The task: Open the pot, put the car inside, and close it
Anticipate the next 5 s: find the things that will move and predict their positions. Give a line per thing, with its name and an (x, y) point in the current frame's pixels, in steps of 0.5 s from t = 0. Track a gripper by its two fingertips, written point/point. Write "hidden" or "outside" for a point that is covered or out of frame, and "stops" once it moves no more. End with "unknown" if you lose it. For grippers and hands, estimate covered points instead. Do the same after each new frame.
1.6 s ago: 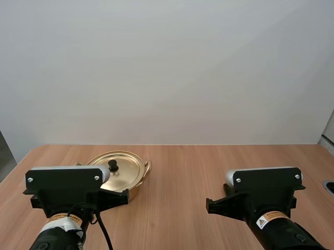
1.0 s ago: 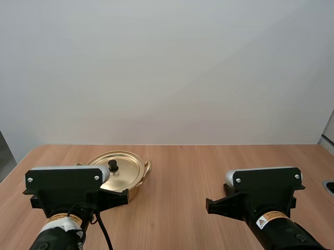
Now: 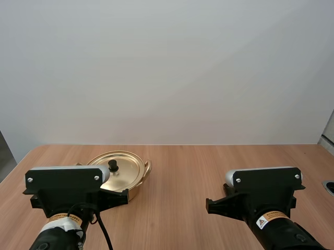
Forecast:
robot's left gripper: (95, 175)/(95, 175) (95, 175)/(95, 175) (95, 175)/(95, 175) (95, 175)/(95, 175) (95, 175)/(95, 175) (95, 175)/(95, 175) (84, 141)/(84, 141) (82, 138)/(82, 138) (83, 144)/(83, 144) (90, 146)/(90, 146) (105, 134)/(105, 134)
robot's right gripper: (235, 185)/(235, 185) (235, 185)/(235, 185) (235, 185)/(235, 185) (235, 185)/(235, 185) (235, 185)/(235, 185) (236, 185)/(236, 185) (244, 158)/(244, 158) (256, 136)/(256, 136) (248, 141)/(248, 141) (242, 149)/(242, 149) (240, 149)/(240, 149)

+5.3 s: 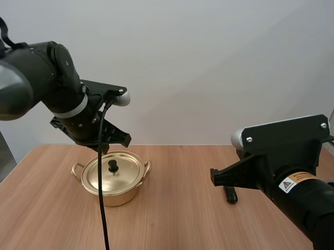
gold pot lid with black knob: (113, 172) (113, 172) (113, 172) (113, 172) (113, 172) (113, 172) (112, 172) (109, 151) (101, 81) (75, 0) hidden
robot's left gripper: (105, 148)/(107, 148) (101, 155)/(124, 163) (101, 158)/(123, 166) (102, 158)/(124, 166) (103, 165)/(125, 172) (109, 163)/(121, 167) (111, 164)/(119, 167) (109, 150)/(118, 153) (99, 72)/(109, 76) outside outside

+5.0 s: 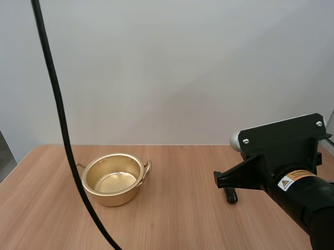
black toy car: (230, 193) (230, 193) (230, 193) (230, 193) (230, 193) (230, 193) (230, 193) (231, 192) (232, 172) (230, 99) (208, 35)
robot's right gripper: (245, 152)/(245, 152) (246, 133)/(246, 133) (231, 140)/(231, 140) (234, 176)/(234, 176) (226, 179)/(239, 175) (223, 190)/(238, 187) (222, 197)/(237, 193) (224, 193)/(234, 190) (224, 176)/(235, 173) (221, 93)/(234, 90) (200, 12)/(215, 10)

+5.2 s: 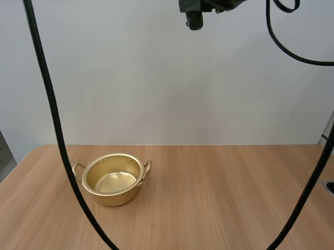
black toy car: (194, 18) (167, 61) (141, 105) (119, 143) (118, 161) (117, 180) (120, 180) (118, 182) stops
robot's right gripper: (182, 3)/(196, 2) (122, 37)/(133, 39) (114, 101)/(123, 99) (107, 148)/(115, 144) (112, 171)/(119, 164) (109, 185)/(114, 176) (113, 187)/(117, 178) (111, 186)/(116, 177) (109, 189)/(117, 175) (100, 157)/(109, 143) (106, 108)/(121, 88)

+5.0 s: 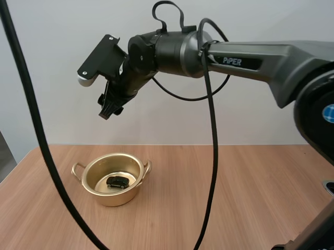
gold pot lid with black knob: hidden hidden hidden hidden hidden (99, 88) (106, 116) (112, 143) (113, 154) (112, 167) (110, 167)
robot's left gripper: outside outside outside outside (78, 34)/(92, 39) (100, 89)/(111, 91) (109, 117)/(119, 119) (111, 138)/(120, 139) (110, 145)/(119, 147) (109, 157)/(118, 159) (107, 158)/(116, 159)
robot's right gripper: (106, 108)/(121, 88) (168, 44)/(191, 26) outside (228, 5)/outside (236, 22)/(274, 13) (243, 21)/(282, 12) stops

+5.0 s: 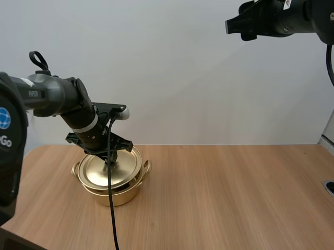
robot's left gripper: (107, 158)/(116, 159) (107, 158)/(117, 160) (108, 163)/(117, 164) (109, 166)/(118, 167) (108, 168)/(119, 170) (103, 168)/(125, 172) (101, 145)/(124, 150) (79, 69)/(110, 74) outside (11, 0)/(69, 2) (8, 61)/(62, 56)
robot's right gripper: (244, 21)/(284, 11) (244, 21)/(284, 11) (244, 21)/(284, 11) (243, 22)/(283, 12) (244, 22)/(283, 11) (244, 22)/(283, 11) (244, 24)/(284, 13) (243, 38)/(281, 27) (240, 47)/(276, 48) (250, 16)/(291, 18) (246, 65)/(285, 63)

